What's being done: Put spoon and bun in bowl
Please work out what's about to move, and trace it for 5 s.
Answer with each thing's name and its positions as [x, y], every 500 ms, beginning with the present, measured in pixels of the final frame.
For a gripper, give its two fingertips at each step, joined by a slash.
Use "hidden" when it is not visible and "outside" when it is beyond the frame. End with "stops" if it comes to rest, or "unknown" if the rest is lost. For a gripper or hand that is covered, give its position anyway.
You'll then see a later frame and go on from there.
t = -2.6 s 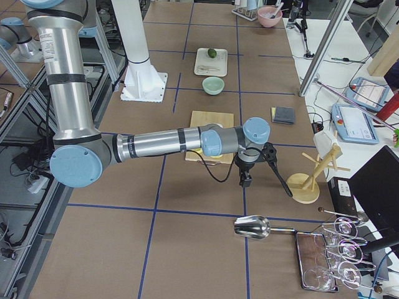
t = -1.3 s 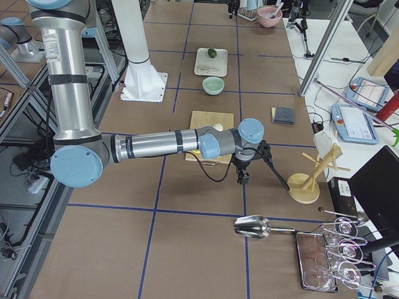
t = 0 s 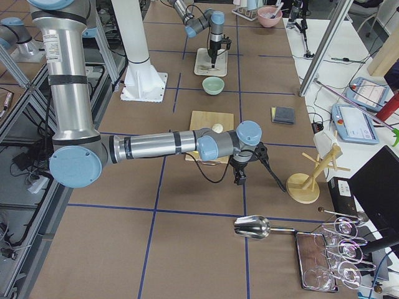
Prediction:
white spoon: [211, 67] [211, 67] [215, 67] [220, 67] [222, 71] [221, 79] [221, 85] stops
white round bun: [218, 128] [218, 128] hidden hidden hidden hidden hidden [218, 128] [218, 128] [218, 128] [217, 119]
left gripper: [213, 68]/[213, 65] [212, 70]/[212, 67] [216, 69]/[216, 67] [220, 68]/[220, 66] [222, 72]/[222, 70] [221, 80]/[221, 78] [224, 80]/[224, 77] [229, 75]/[229, 72] [229, 75]/[229, 72] [228, 74]/[228, 72] [230, 66]/[230, 63]
right gripper: [240, 185]/[239, 182] [240, 185]/[239, 182] [239, 179]/[238, 176] [238, 172]/[237, 168] [235, 163]/[234, 160] [230, 152]/[230, 149] [223, 141]/[223, 138] [216, 129]/[216, 125] [219, 130]/[218, 126] [218, 129]/[218, 126] [218, 120]/[217, 116]

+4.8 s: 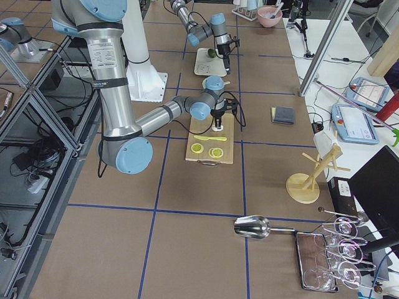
white round bun: [218, 128] [217, 108] [216, 88] [215, 79] [212, 87] stops
left gripper: [228, 74]/[228, 72] [233, 56]/[233, 54] [237, 38]/[237, 36] [239, 27]/[239, 25] [239, 28]/[239, 26] outside outside outside outside outside outside
right gripper: [218, 129]/[218, 125] [217, 109]/[217, 105] [217, 89]/[216, 85] [215, 78]/[214, 75] [212, 83]/[211, 80] [220, 110]/[219, 107] [228, 139]/[228, 136] [235, 167]/[235, 164] [228, 176]/[228, 173] [222, 186]/[222, 182] [223, 188]/[223, 184]

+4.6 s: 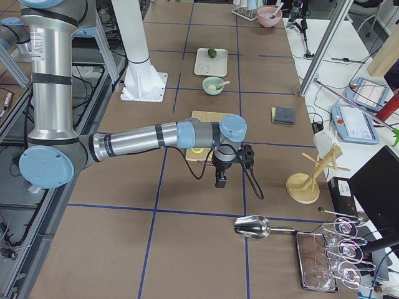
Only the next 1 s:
right gripper: [220, 188]/[220, 184] [224, 188]/[224, 184] [228, 188]/[228, 184]

